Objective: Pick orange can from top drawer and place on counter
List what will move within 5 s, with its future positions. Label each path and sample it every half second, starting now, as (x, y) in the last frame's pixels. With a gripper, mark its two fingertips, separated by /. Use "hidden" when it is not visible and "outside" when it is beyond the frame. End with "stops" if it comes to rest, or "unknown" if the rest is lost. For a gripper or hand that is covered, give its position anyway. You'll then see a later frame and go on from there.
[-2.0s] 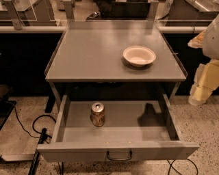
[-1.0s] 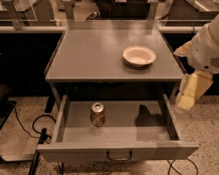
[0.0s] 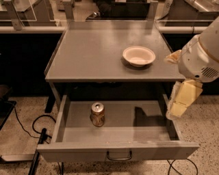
robot gripper: (170, 117)/(165, 60) (156, 127)/(153, 75) (145, 135)/(144, 89) (140, 134)/(141, 88) (124, 129)/(129, 86) (122, 130)/(128, 88) (115, 133)/(122, 91) (109, 133)/(117, 92) (106, 133)/(114, 94) (103, 132)/(110, 95) (99, 132)/(106, 97)

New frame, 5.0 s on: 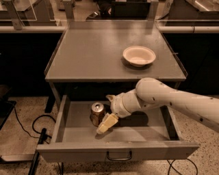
orange can: (98, 115) (98, 115) (98, 115) (98, 114) (98, 113) (97, 112) (97, 109) (95, 103) (93, 96) (86, 77) (84, 67)
robot gripper: (99, 132)/(106, 97) (97, 131)/(104, 97) (95, 130)/(102, 97) (94, 125)/(100, 100) (94, 121)/(99, 104) (93, 120)/(99, 103) (91, 118)/(97, 99) (88, 111)/(95, 92) (86, 105)/(93, 85) (79, 85)/(87, 66) (77, 75)/(85, 56)

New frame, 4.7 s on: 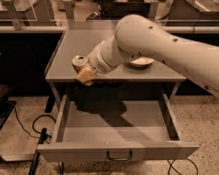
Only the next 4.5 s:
orange can: (84, 70) (84, 65) (84, 60) (88, 55) (97, 55) stops
robot gripper: (77, 79)/(85, 60) (77, 73)/(84, 55) (77, 68)/(84, 50) (81, 63)/(88, 46) (91, 61)/(97, 46) (91, 60)/(97, 46) (91, 60)/(97, 45) (91, 59)/(97, 45) (91, 62)/(98, 44) (91, 66)/(98, 42)

